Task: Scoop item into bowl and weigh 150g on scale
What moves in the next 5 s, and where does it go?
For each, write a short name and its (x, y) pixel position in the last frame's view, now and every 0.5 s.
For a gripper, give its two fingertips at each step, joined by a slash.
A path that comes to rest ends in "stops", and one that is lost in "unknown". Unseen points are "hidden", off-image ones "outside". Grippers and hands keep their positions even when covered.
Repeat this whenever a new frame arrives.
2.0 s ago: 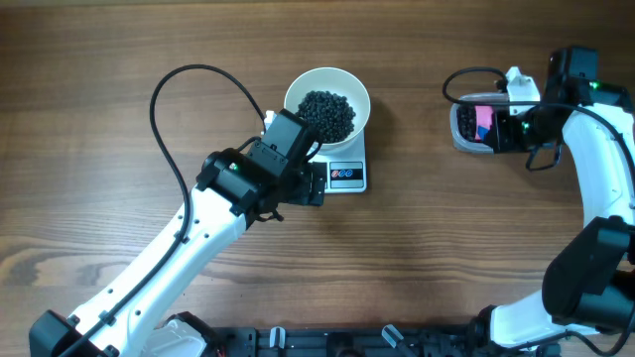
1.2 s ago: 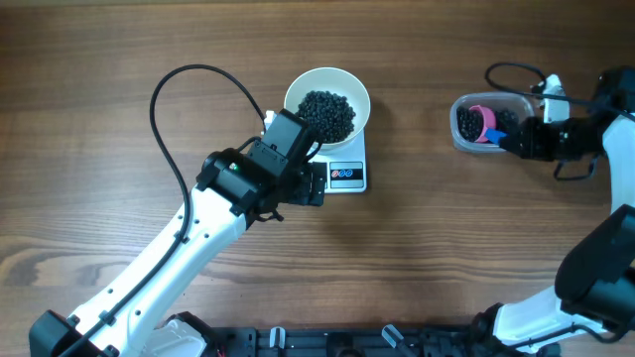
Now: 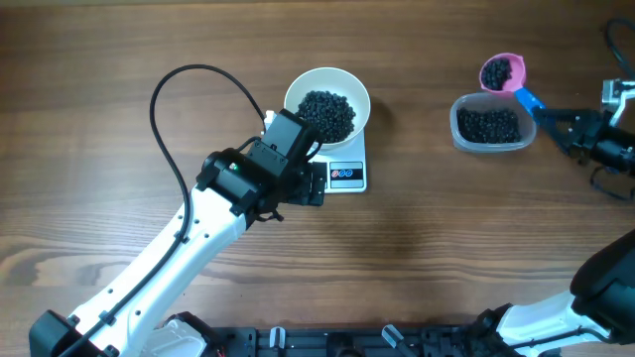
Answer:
pink scoop with blue handle: (509, 79) (397, 85) (352, 98) (347, 88) (335, 82) (334, 80) (341, 79) (344, 81) stops
robot's right gripper: (537, 114)/(537, 115) (437, 108)/(437, 109) (383, 120)/(384, 120) (381, 104)/(383, 103) (368, 103)/(370, 102) (368, 101)/(370, 100) (374, 99)/(376, 98) (376, 105)/(378, 104) stops

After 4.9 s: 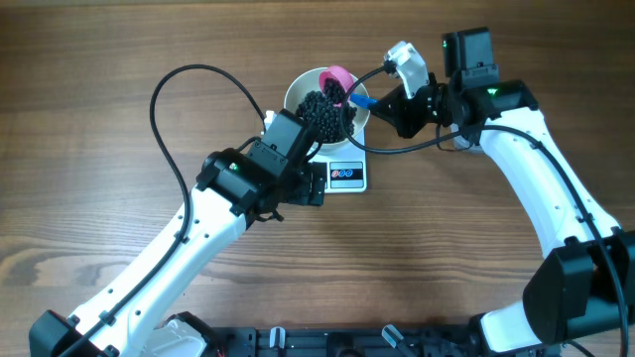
pink scoop with blue handle: (343, 87) (340, 82) (341, 79) (341, 83) (340, 83) (340, 88) (341, 84) (343, 80) (344, 81) (377, 78) (418, 73)

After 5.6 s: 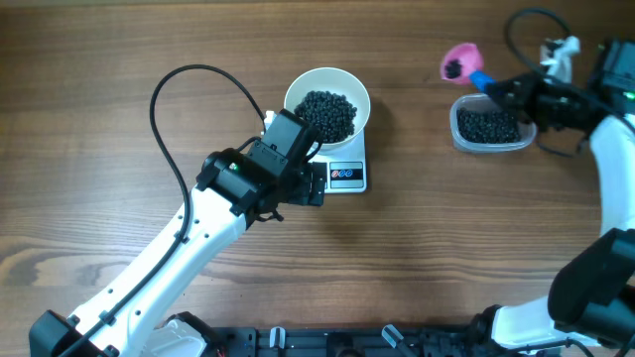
pink scoop with blue handle: (466, 67) (486, 102) (501, 126) stops
robot's right gripper: (490, 91)/(491, 92) (529, 132)/(531, 133) (492, 127)/(543, 137) (551, 95)/(618, 114) (507, 165)/(574, 157) (496, 156)/(555, 150) (489, 166)/(558, 152) (455, 176)/(517, 161) (452, 184)/(512, 171) (456, 184)/(513, 178) (456, 184)/(513, 179)

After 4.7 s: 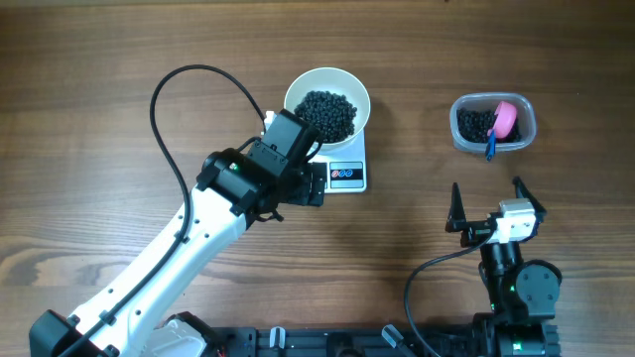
robot's left gripper: (261, 173)/(314, 179) (261, 173)/(314, 179) (261, 173)/(314, 179) (261, 173)/(314, 179) (259, 157)/(312, 162) (162, 172)/(215, 154) (156, 194)/(204, 183) (153, 188)/(203, 182) (158, 189)/(213, 189) (142, 194)/(198, 188) (142, 194)/(198, 188)

